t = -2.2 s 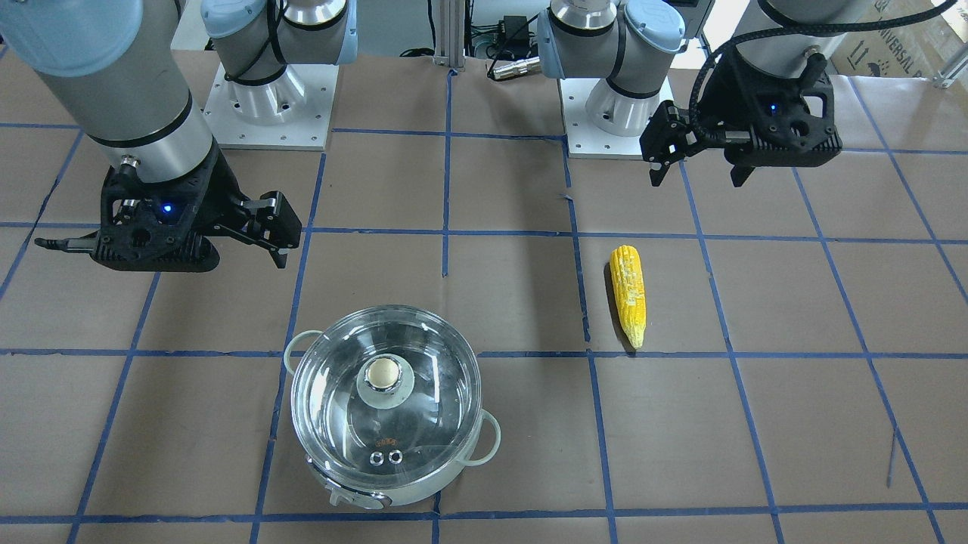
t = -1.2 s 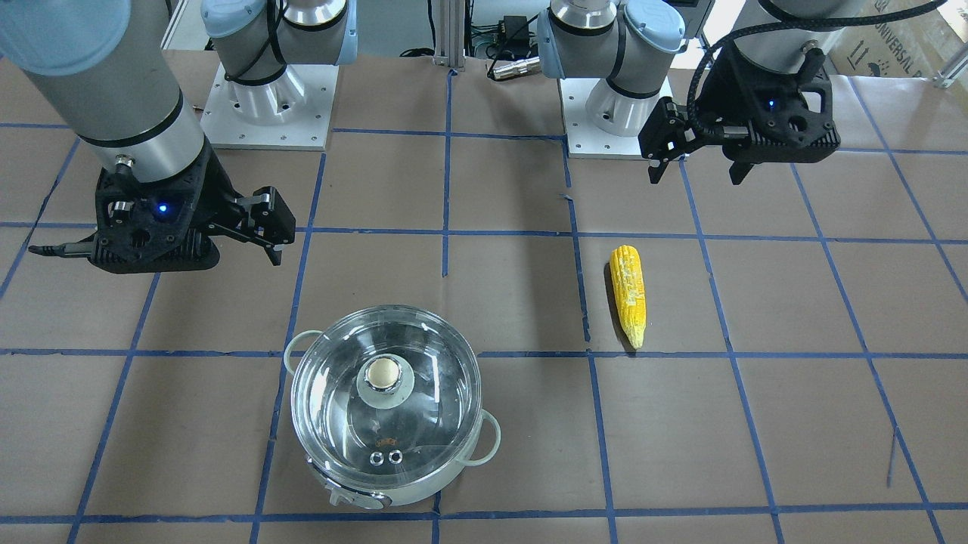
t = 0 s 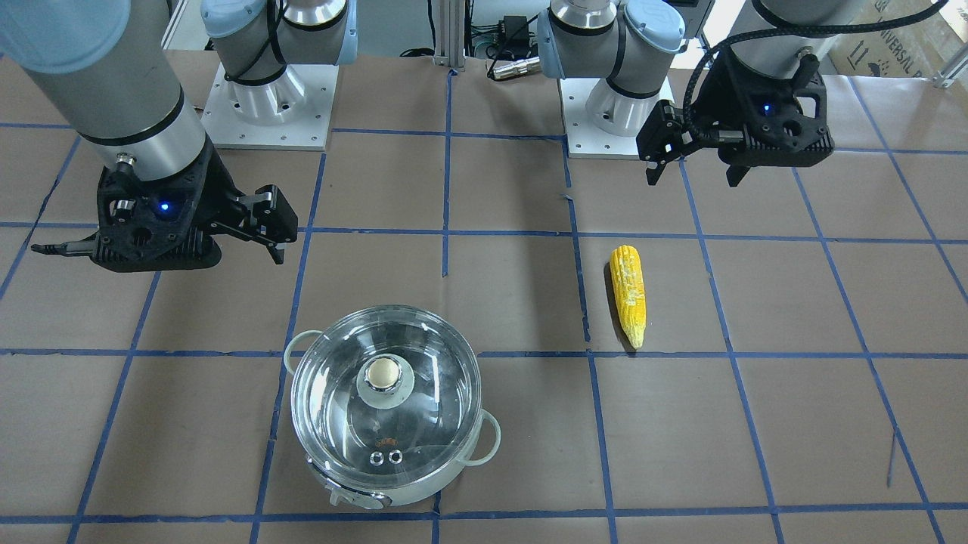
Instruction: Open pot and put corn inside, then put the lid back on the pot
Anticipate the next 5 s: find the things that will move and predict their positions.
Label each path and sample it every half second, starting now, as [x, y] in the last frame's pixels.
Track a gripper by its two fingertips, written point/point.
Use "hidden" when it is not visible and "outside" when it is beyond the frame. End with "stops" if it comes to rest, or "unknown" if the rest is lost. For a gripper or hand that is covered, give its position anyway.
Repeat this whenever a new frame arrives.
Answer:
robot's right gripper: [278, 260]/[196, 264] [280, 259]/[198, 264] [282, 260]/[200, 265] [292, 271]/[209, 272] [396, 342]/[316, 340] [416, 368]/[342, 358] [418, 370]/[347, 361] [417, 378]/[348, 369] [416, 382]/[349, 373] [414, 383]/[353, 375] [409, 385]/[359, 378]

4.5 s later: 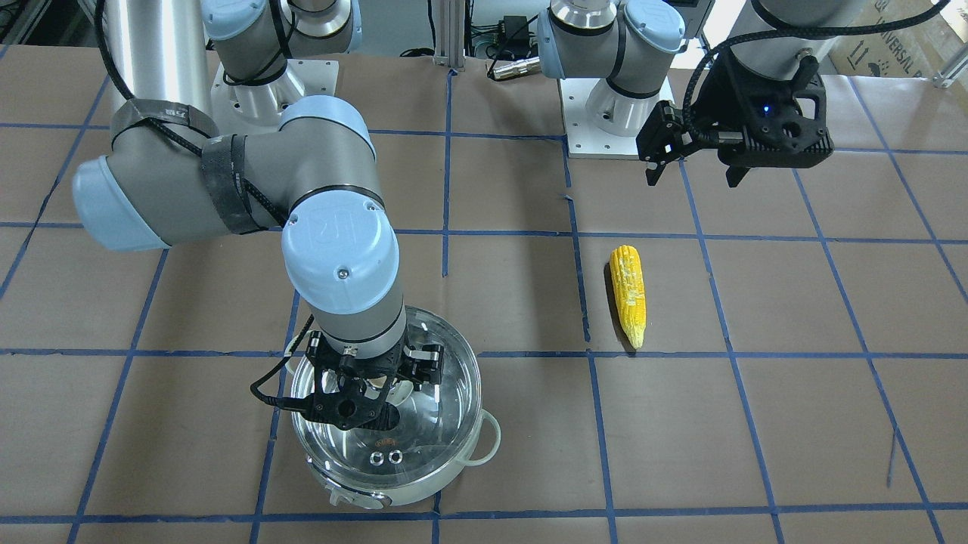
glass pot lid: [386, 394] [386, 394] [384, 393] [364, 370] [322, 340] [270, 307] [232, 278] [239, 264] [242, 254] [231, 255] [220, 257]
yellow corn cob: [628, 295] [628, 295] [628, 295] [628, 295] [628, 295] [628, 295] [629, 296] [632, 302] [613, 320] [538, 363] [464, 406]
robot's left gripper: [727, 182]/[653, 181] [727, 182]/[653, 181] [727, 182]/[654, 181] [727, 183]/[654, 182] [706, 226]/[644, 224] [667, 272]/[616, 270] [649, 285]/[604, 284] [639, 288]/[617, 287] [642, 298]/[618, 296] [587, 326]/[559, 324] [475, 369]/[456, 370]
robot's right gripper: [414, 384]/[353, 376] [408, 385]/[360, 378] [402, 382]/[364, 377] [386, 360]/[347, 354] [313, 317]/[268, 308] [240, 285]/[193, 277] [254, 245]/[210, 238] [260, 235]/[219, 229] [256, 237]/[214, 230] [241, 239]/[199, 231] [230, 240]/[188, 232]

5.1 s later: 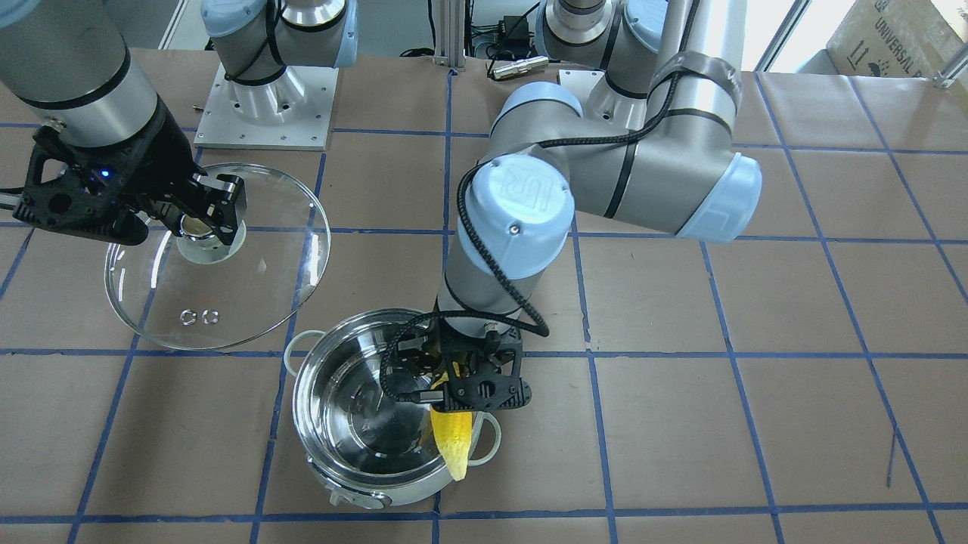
glass pot lid: [218, 257] [210, 257] [203, 258] [221, 270] [262, 292] [302, 314] [329, 342] [353, 372] [375, 402] stops
yellow corn cob: [451, 414] [431, 412] [412, 410] [403, 408] stops
robot's left gripper: [461, 377]/[442, 378] [427, 401]/[407, 403] [426, 400]/[394, 402] [444, 386]/[376, 389] [531, 357]/[459, 356] [685, 278]/[610, 277] [737, 198]/[662, 201] [731, 189]/[657, 193] stops
robot's right gripper: [229, 240]/[187, 232] [222, 239]/[179, 232] [214, 240]/[171, 233] [212, 240]/[169, 232] [224, 239]/[181, 232] [304, 281]/[259, 278] [375, 341]/[332, 339] [387, 386]/[346, 385] [389, 388]/[349, 387] stops

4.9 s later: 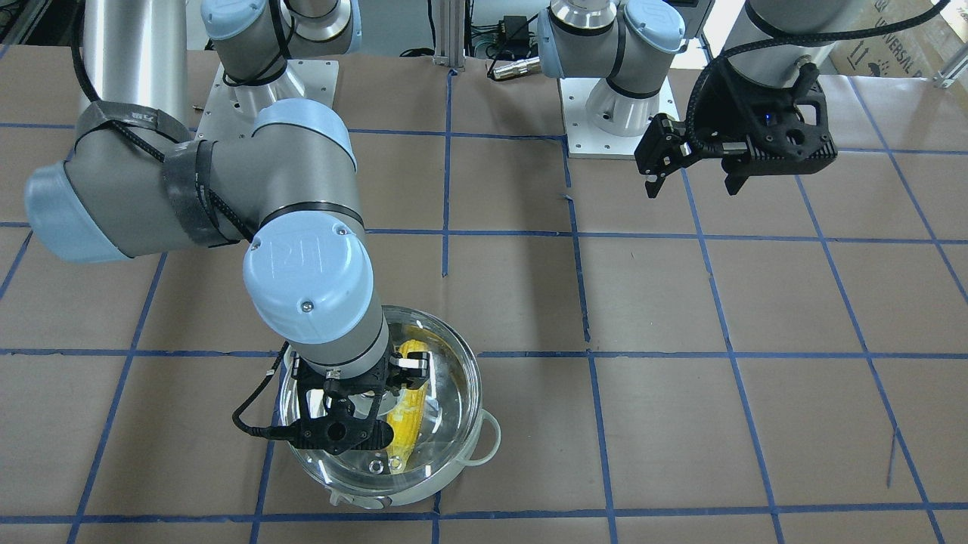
robot's right gripper: [393, 388]/[354, 388] [394, 390]/[355, 389] [393, 380]/[354, 379] [394, 377]/[356, 376] [404, 374]/[366, 374] [402, 374]/[364, 374] [401, 378]/[363, 377] [406, 379]/[352, 378] [379, 377]/[307, 374] [293, 340]/[208, 331] [263, 283]/[181, 274]

